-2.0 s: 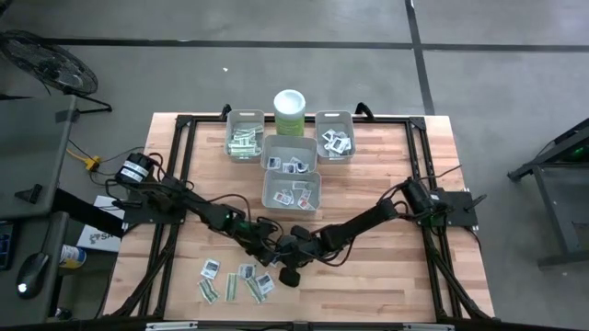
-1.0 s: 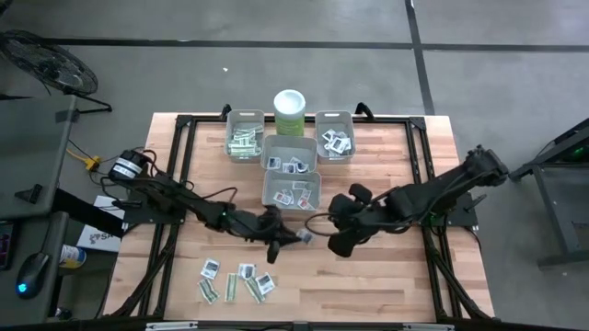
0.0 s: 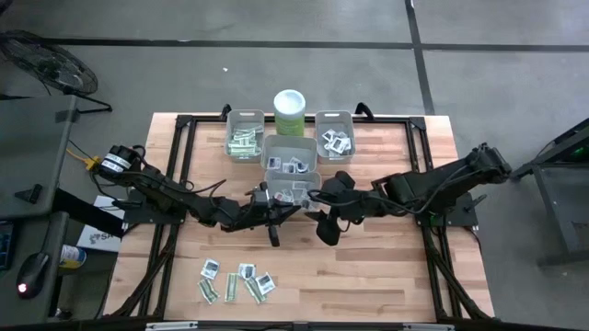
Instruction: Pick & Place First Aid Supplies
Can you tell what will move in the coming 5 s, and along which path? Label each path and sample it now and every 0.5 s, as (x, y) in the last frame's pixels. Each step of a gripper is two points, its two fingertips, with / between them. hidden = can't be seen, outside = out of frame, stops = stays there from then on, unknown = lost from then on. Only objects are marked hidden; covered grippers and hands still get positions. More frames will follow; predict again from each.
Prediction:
white square wipe packet: (306, 205) (306, 204) (306, 203) (310, 192) (330, 156) (342, 145) (339, 147) stops
robot's left gripper: (301, 206)/(301, 206) (301, 206)/(301, 206) (301, 206)/(301, 206) (299, 198)/(302, 207) (284, 182)/(290, 194) (282, 190)/(288, 200) (280, 185)/(286, 193) (280, 186)/(286, 194) (264, 221)/(272, 226) (221, 246)/(232, 248) (204, 254)/(216, 258)
robot's right gripper: (307, 214)/(312, 200) (302, 204)/(306, 195) (304, 202)/(304, 202) (310, 197)/(310, 196) (338, 164)/(338, 164) (342, 138)/(342, 138) (339, 135)/(339, 135) (337, 142)/(340, 138) (339, 139)/(342, 134) (343, 150)/(345, 143) (338, 164)/(341, 157)

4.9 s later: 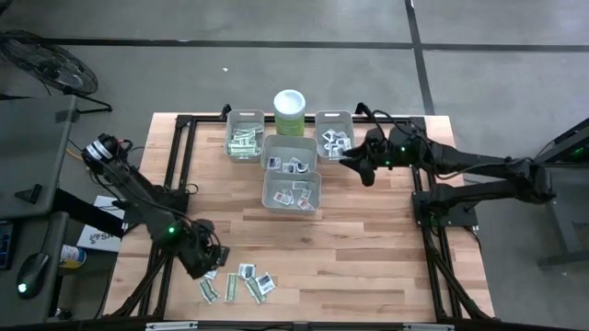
white square wipe packet: (210, 268) (210, 268) (210, 269) (210, 269) (211, 270) (210, 270) (223, 246) (236, 221) (256, 204) (278, 189) (290, 184)
robot's left gripper: (206, 254)/(218, 258) (203, 261)/(212, 265) (202, 261)/(210, 265) (206, 265)/(214, 268) (208, 266)/(213, 268) (210, 266)/(210, 266) (227, 251)/(227, 251) (237, 221)/(237, 221) (259, 193)/(259, 193) (280, 180)/(280, 180) (286, 184)/(286, 184)
robot's right gripper: (339, 161)/(341, 154) (337, 174)/(339, 167) (337, 180)/(339, 173) (337, 185)/(339, 177) (337, 187)/(340, 179) (338, 193)/(340, 186) (339, 198)/(341, 190) (340, 195)/(342, 186) (323, 204)/(323, 193) (310, 199)/(312, 187) (295, 196)/(297, 184)

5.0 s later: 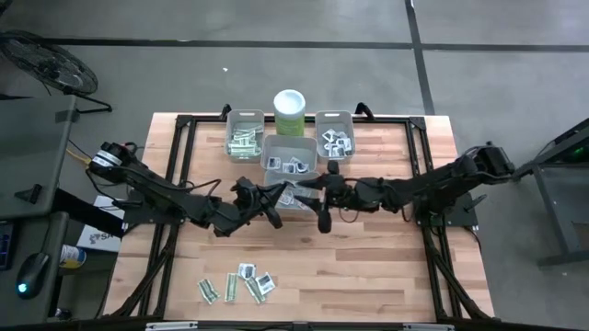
white square wipe packet: (290, 184) (291, 185) (291, 185) (311, 167) (337, 143) (335, 141) stops
robot's left gripper: (286, 184)/(286, 184) (287, 185)/(287, 185) (287, 186)/(287, 186) (267, 169)/(278, 176) (257, 160)/(268, 169) (256, 162)/(265, 172) (252, 154)/(259, 166) (240, 175)/(245, 185) (234, 214)/(238, 225) (227, 246)/(237, 253) (235, 252)/(245, 258)
robot's right gripper: (295, 196)/(297, 184) (291, 189)/(293, 181) (291, 190)/(291, 190) (315, 168)/(315, 168) (340, 143)/(340, 143) (336, 136)/(336, 136) (335, 135)/(337, 135) (336, 129)/(340, 126) (334, 145)/(337, 140) (332, 174)/(333, 168) (319, 215)/(319, 211)

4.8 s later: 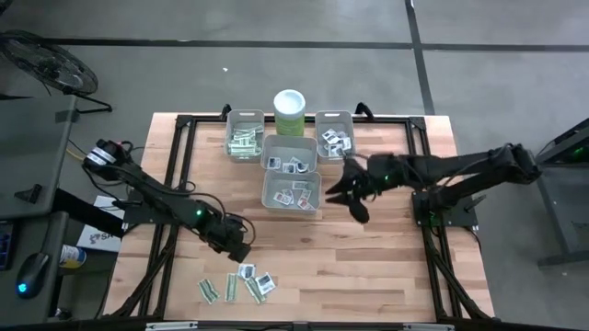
white square wipe packet: (265, 283) (265, 283) (265, 283) (265, 283) (265, 283) (264, 282) (262, 278) (260, 270) (260, 269) (261, 269) (262, 264)
robot's left gripper: (230, 251)/(241, 257) (245, 254)/(254, 260) (236, 270)/(243, 278) (238, 275)/(245, 284) (246, 278)/(252, 287) (249, 275)/(257, 279) (250, 273)/(259, 276) (253, 269)/(262, 271) (254, 264)/(262, 266) (255, 266)/(256, 266) (259, 259)/(259, 259)
robot's right gripper: (326, 200)/(326, 193) (301, 243)/(301, 242) (269, 274)/(269, 274) (266, 288)/(266, 288) (273, 283)/(273, 283) (272, 281)/(272, 281) (268, 271)/(268, 271) (265, 268)/(265, 268) (265, 270)/(265, 270) (265, 271)/(265, 271) (274, 259)/(274, 259)

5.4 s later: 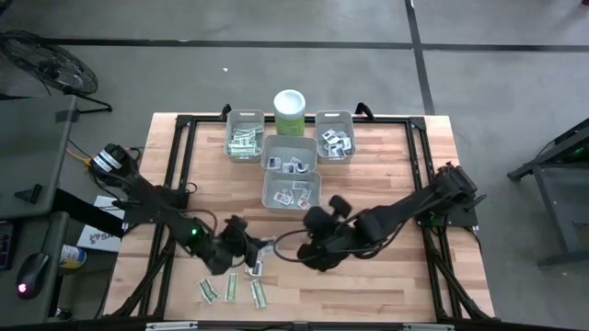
white square wipe packet: (267, 246) (292, 213) (311, 167) (332, 142) (336, 142) (332, 141) (328, 141) hidden (327, 139) stops
robot's left gripper: (267, 243)/(267, 243) (293, 210)/(293, 210) (306, 166)/(306, 166) (328, 140)/(328, 140) (337, 133)/(337, 133) (332, 131)/(333, 131) (330, 131)/(338, 133) (322, 148)/(328, 155) (309, 180)/(313, 189) (264, 220)/(268, 229) (239, 245)/(243, 253)
robot's right gripper: (305, 225)/(305, 225) (329, 211)/(329, 211) (340, 187)/(340, 187) (359, 168)/(359, 168) (363, 165)/(363, 165) (363, 165)/(363, 165) (363, 166)/(363, 166) (353, 166)/(353, 166) (331, 178)/(331, 178) (308, 202)/(308, 202) (277, 242)/(277, 242)

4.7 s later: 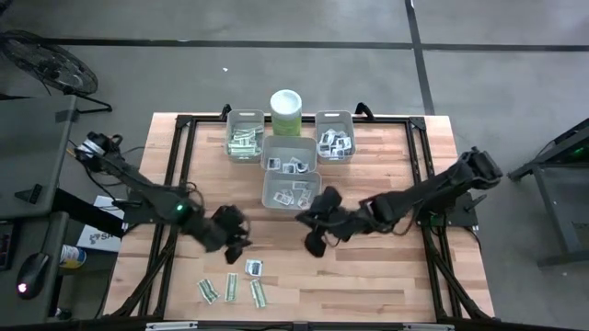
robot's left gripper: (249, 233)/(253, 242) (239, 253)/(242, 261) (249, 267)/(253, 274) (249, 270)/(253, 277) (249, 273)/(254, 280) (249, 273)/(254, 280) (247, 277)/(253, 282) (247, 280)/(253, 284) (252, 285)/(258, 289) (254, 290)/(258, 292) (256, 290)/(256, 290)
robot's right gripper: (297, 216)/(297, 216) (268, 265)/(268, 265) (261, 294)/(261, 294) (262, 305)/(262, 305) (260, 304)/(260, 304) (262, 304)/(262, 304) (268, 301)/(268, 301) (268, 300)/(268, 300) (268, 300)/(268, 300) (269, 301)/(269, 301) (272, 303)/(272, 303)

